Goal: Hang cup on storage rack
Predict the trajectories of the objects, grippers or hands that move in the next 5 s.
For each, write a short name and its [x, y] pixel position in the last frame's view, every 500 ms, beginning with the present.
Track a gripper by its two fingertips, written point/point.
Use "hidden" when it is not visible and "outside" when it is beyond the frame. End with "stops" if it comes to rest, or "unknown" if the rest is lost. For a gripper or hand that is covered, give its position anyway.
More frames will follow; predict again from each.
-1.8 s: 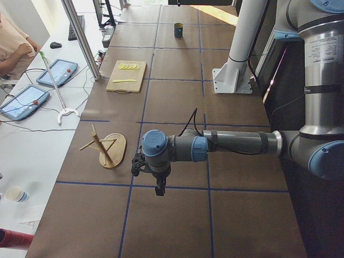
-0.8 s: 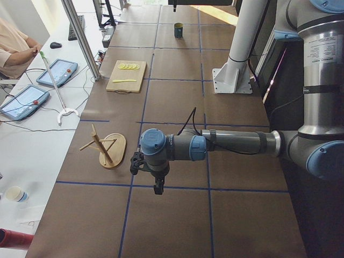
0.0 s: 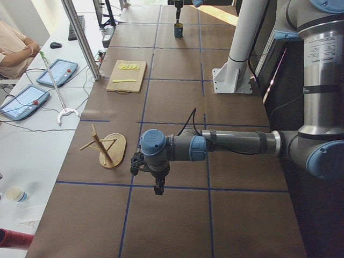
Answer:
dark teal cup: [178, 30] [178, 30] [178, 30] [179, 31] [179, 31] [178, 34] [174, 43] [172, 54] [173, 64] [173, 73] [174, 75]
robot's right gripper: [178, 23]/[178, 19] [180, 25]/[181, 21] [180, 30]/[182, 26] [181, 30]/[183, 27] [181, 29]/[181, 29] [180, 31]/[180, 31] [173, 38]/[173, 37] [173, 53]/[173, 53] [174, 67]/[174, 67] [174, 70]/[175, 69] [167, 64]/[171, 58]

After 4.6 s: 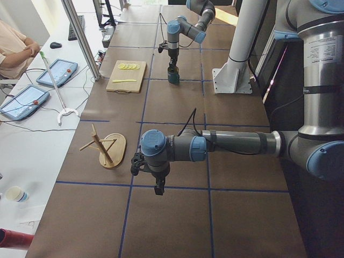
robot's left gripper: [162, 191]/[165, 172] [159, 190]/[163, 171] [158, 192]/[163, 173] [139, 177]/[147, 159] [132, 162]/[143, 147] [140, 127]/[153, 118] [152, 99]/[164, 94] [171, 85]/[182, 81] [177, 80]/[187, 76] [176, 81]/[186, 77] [175, 80]/[184, 77]
robot's right gripper: [173, 71]/[175, 68] [165, 60]/[169, 54] [155, 43]/[158, 37] [154, 25]/[154, 20] [169, 11]/[167, 6] [181, 7]/[180, 2] stops

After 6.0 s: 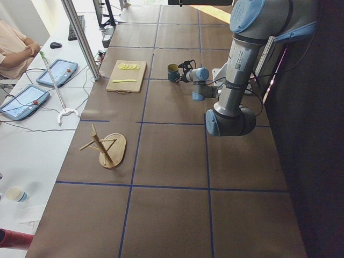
dark teal cup: [173, 73] [167, 66] [157, 62] [139, 60] [118, 63] [101, 81] [92, 103] [93, 113] [96, 121] [96, 126] [95, 128]
robot's left gripper: [176, 80]/[178, 79] [174, 74]/[176, 72] [167, 66]/[168, 64] [149, 59]/[148, 56] [122, 57]/[119, 54] [102, 75]/[99, 74] [96, 96]/[93, 95] [99, 107]/[96, 106] [102, 114]/[99, 113] [104, 119]/[101, 119] [104, 121]/[101, 120]

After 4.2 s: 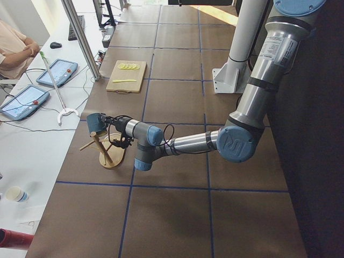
robot's left gripper: [103, 117]/[100, 116] [104, 120]/[101, 120] [105, 121]/[100, 120] [112, 122]/[99, 119] [119, 122]/[108, 118] [134, 117]/[128, 104] [142, 137]/[146, 121] [135, 160]/[146, 147] [117, 179]/[132, 170] [105, 200]/[125, 194] [139, 216]/[149, 198]

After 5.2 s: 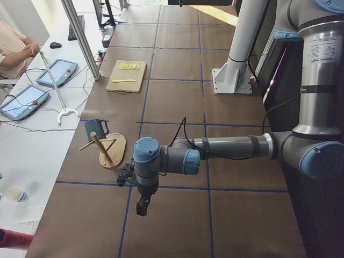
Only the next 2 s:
robot's left gripper: [149, 210]/[154, 190] [155, 202]/[156, 182] [154, 201]/[156, 180] stops

